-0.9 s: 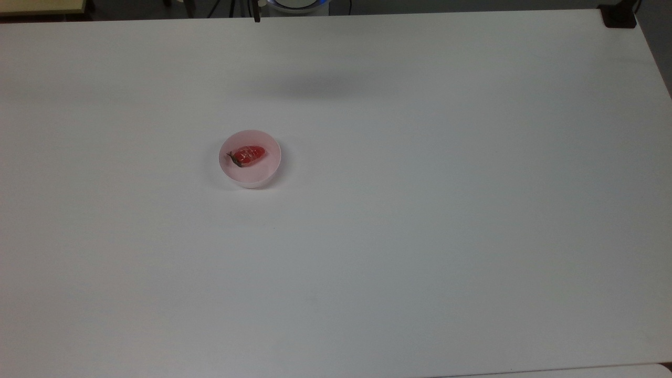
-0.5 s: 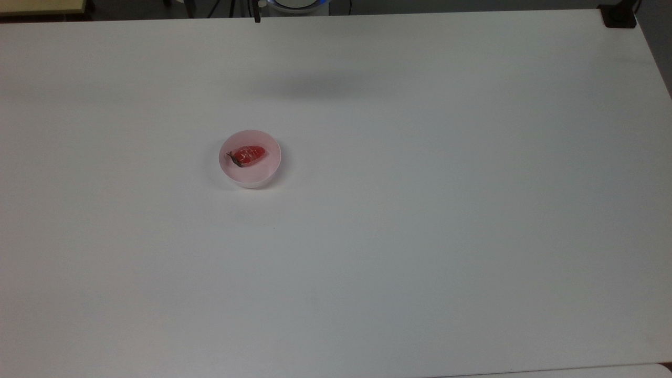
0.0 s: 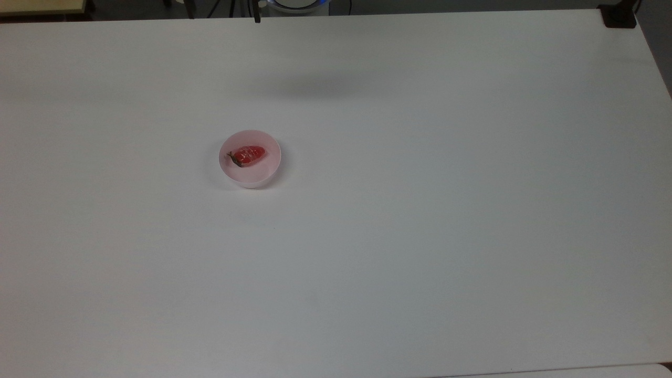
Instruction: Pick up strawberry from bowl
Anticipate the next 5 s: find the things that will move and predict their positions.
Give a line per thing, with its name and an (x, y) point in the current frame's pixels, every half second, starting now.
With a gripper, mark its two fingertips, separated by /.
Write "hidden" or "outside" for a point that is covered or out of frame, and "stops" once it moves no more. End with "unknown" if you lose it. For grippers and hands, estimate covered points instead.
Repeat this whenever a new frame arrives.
red strawberry: (247, 156) (247, 156) (247, 156) (247, 156) (245, 156) (248, 158) (241, 154) (186, 113) (122, 89) stops
gripper: (196, 18)/(253, 19) (188, 55)/(241, 58) (203, 108)/(234, 133) (228, 147)/(241, 162) (246, 154)/(261, 173) (255, 159)/(270, 176) (250, 158)/(262, 170) (212, 108)/(230, 114) (135, 96)/(153, 98) (126, 99)/(154, 103) (138, 63)/(183, 74)

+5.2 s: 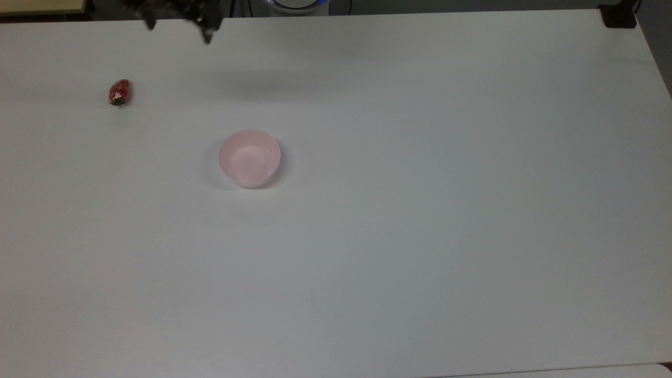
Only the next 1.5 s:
gripper: (164, 34)/(211, 45) (225, 4)/(279, 11) (228, 38)/(285, 39) (227, 38)/(283, 40)

